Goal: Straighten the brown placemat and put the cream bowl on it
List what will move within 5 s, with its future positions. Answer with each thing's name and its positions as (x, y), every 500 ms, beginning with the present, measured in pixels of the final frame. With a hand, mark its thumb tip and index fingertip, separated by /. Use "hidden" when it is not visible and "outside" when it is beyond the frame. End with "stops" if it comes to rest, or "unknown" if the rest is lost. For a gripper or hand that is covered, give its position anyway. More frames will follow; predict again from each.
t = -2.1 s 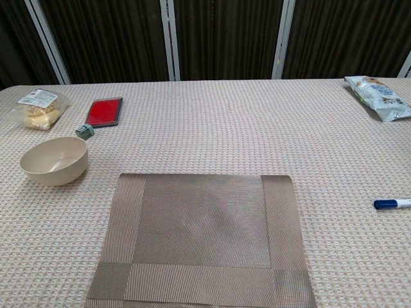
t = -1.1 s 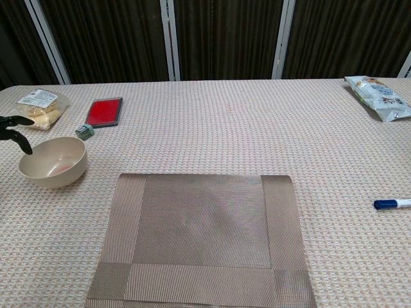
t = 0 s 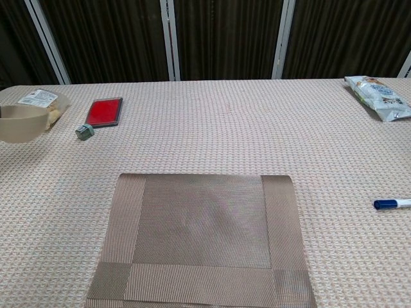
cream bowl: (19, 123) (3, 136) (3, 148) stops
brown placemat: (203, 241) (203, 241) (203, 241) (203, 241) (203, 241) (203, 241) (207, 239) (210, 237) (215, 236) stops
left robot hand: outside outside outside (78, 272)/(119, 224) (78, 296)/(118, 251) (85, 296)/(119, 259) (92, 289)/(120, 261) (99, 282)/(124, 257) (109, 283)/(134, 258) (112, 291)/(138, 265) (111, 301)/(140, 274)

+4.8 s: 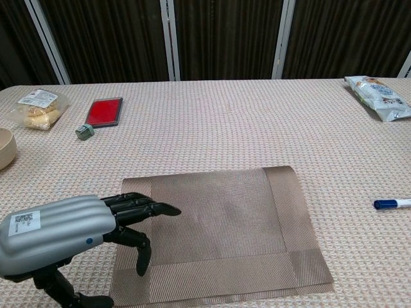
brown placemat: (216, 237) (216, 237) (216, 237) (217, 236) (217, 235) (217, 235) (212, 228) (211, 191) (204, 207) stops
left robot hand: (113, 302)/(141, 275) (109, 301)/(138, 272) (110, 307)/(139, 285) (122, 298)/(146, 279) (129, 288)/(142, 283) (146, 246)/(151, 249) (175, 131)/(179, 135) (140, 90)/(143, 87) (105, 75)/(96, 16) outside outside

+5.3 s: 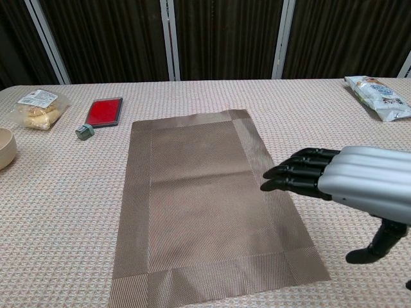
brown placemat: (204, 207) (204, 207) (204, 207) (204, 207) (203, 205) (204, 209) (244, 203) (261, 166) (255, 153) (249, 155) (249, 155)
left robot hand: outside outside outside outside outside outside outside outside outside (3, 137)/(35, 67) (43, 144)/(69, 91)
right robot hand: (347, 258)/(261, 188) (345, 271)/(261, 207) (328, 281)/(247, 220) (317, 275)/(238, 213) (299, 265)/(236, 214) (270, 230)/(262, 228) (329, 196)/(324, 200) (329, 127)/(323, 129) (347, 80)/(307, 49) outside outside

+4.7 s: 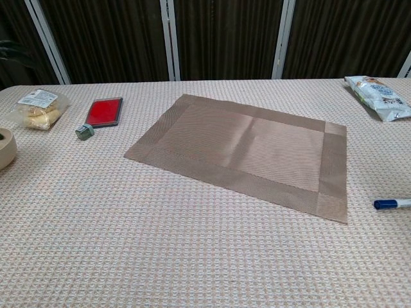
brown placemat: (249, 155) (249, 155) (249, 155) (249, 155) (250, 155) (250, 155) (251, 156) (241, 167) (211, 187) (189, 199) (177, 205)
left robot hand: (3, 137)/(35, 67) (70, 149)/(91, 107) (119, 157)/(133, 128) (132, 160)/(144, 136) (136, 152)/(146, 140) (140, 149)/(144, 147) (141, 150)/(143, 149) (127, 178)/(130, 176) (86, 218)/(90, 217) (56, 222)/(61, 222) (18, 201)/(58, 167)

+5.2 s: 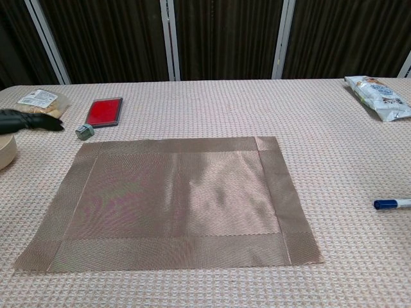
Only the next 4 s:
cream bowl: (3, 148) (3, 148) (3, 148) (3, 148) (2, 138) (58, 131) (154, 158) (182, 174) (181, 177)
left robot hand: (0, 186)/(63, 128) outside outside outside outside outside (137, 184)/(138, 171) (131, 175)/(137, 140) (46, 109)/(56, 25)

